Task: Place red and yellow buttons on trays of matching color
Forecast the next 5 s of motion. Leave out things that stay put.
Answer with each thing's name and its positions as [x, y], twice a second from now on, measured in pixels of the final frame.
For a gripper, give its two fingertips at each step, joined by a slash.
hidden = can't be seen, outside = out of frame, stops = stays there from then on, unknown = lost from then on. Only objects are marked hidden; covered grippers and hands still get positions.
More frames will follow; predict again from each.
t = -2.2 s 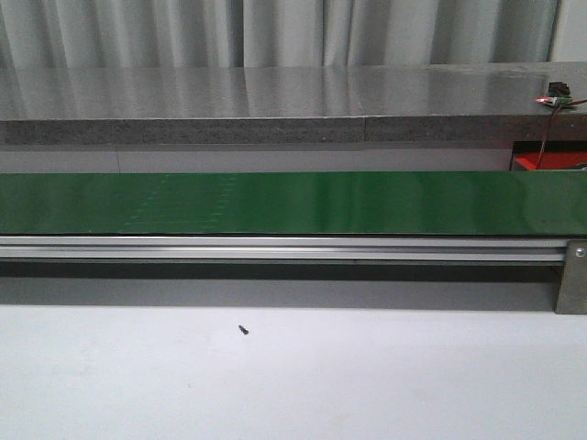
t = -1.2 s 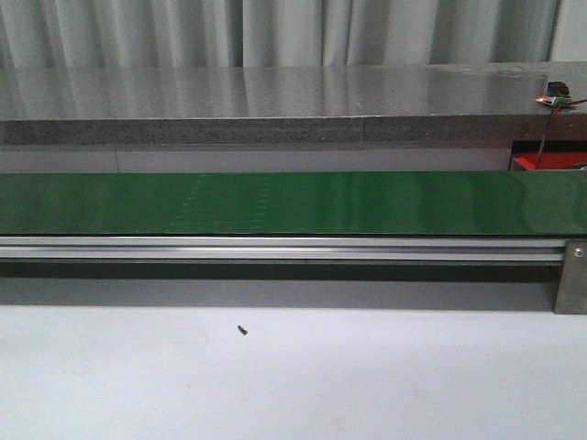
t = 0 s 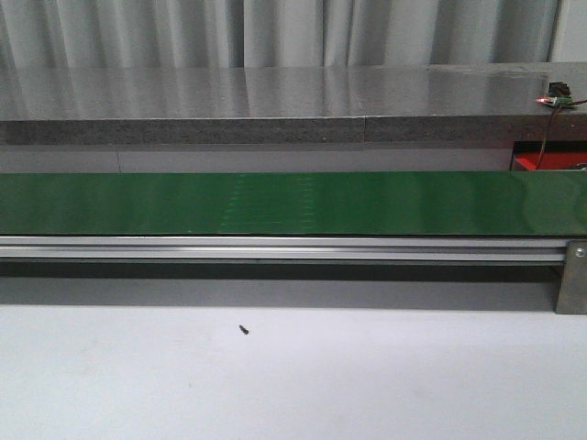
red push button: hidden hidden hidden hidden hidden [4, 197] [13, 188] [24, 181] [45, 181] [67, 181] [89, 181]

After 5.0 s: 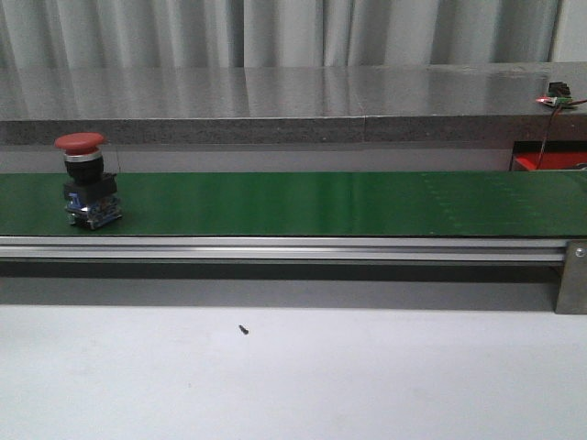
red push button: [89, 181] [111, 181] [136, 181] [160, 181] [188, 181] [213, 181] [230, 181] [251, 181] [274, 181] [293, 181] [358, 164]
yellow push button: hidden hidden hidden hidden hidden hidden [5, 181] [11, 179] [23, 176] [42, 176] [63, 176]
robot's right gripper: outside outside outside outside outside outside [436, 80]/[499, 74] [318, 138]/[365, 121] [299, 177]/[337, 155] [294, 188]/[323, 170] [327, 155]/[349, 143]

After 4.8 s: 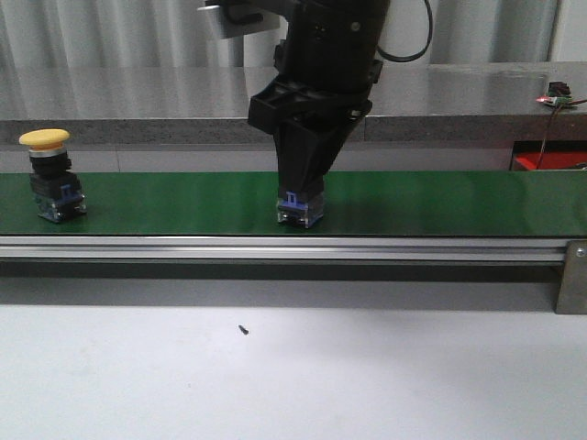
red push button: [301, 181] [443, 140] [584, 99] hidden hidden hidden hidden hidden hidden hidden hidden
yellow push button: [53, 176] [79, 176] [105, 176] [129, 175] [154, 175] [176, 175] [198, 175] [220, 175] [244, 175] [268, 175] [288, 175]
robot's right gripper: [299, 185]/[322, 171] [432, 104]/[457, 96] outside outside outside outside outside outside [468, 58]/[512, 52] [388, 120]/[423, 105] [332, 171]/[366, 156]

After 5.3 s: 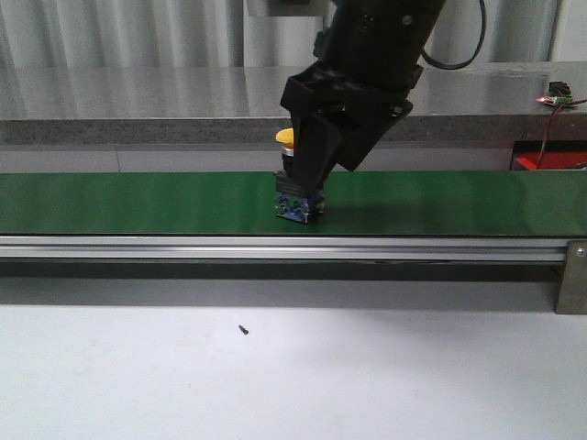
yellow push button: [300, 175] [325, 175] [323, 168] [485, 115] hidden hidden hidden hidden hidden hidden hidden
robot's right gripper: [313, 182]/[348, 169] [308, 195]/[337, 183] [313, 180]/[337, 171] [473, 123]/[504, 122] outside outside outside outside outside outside outside

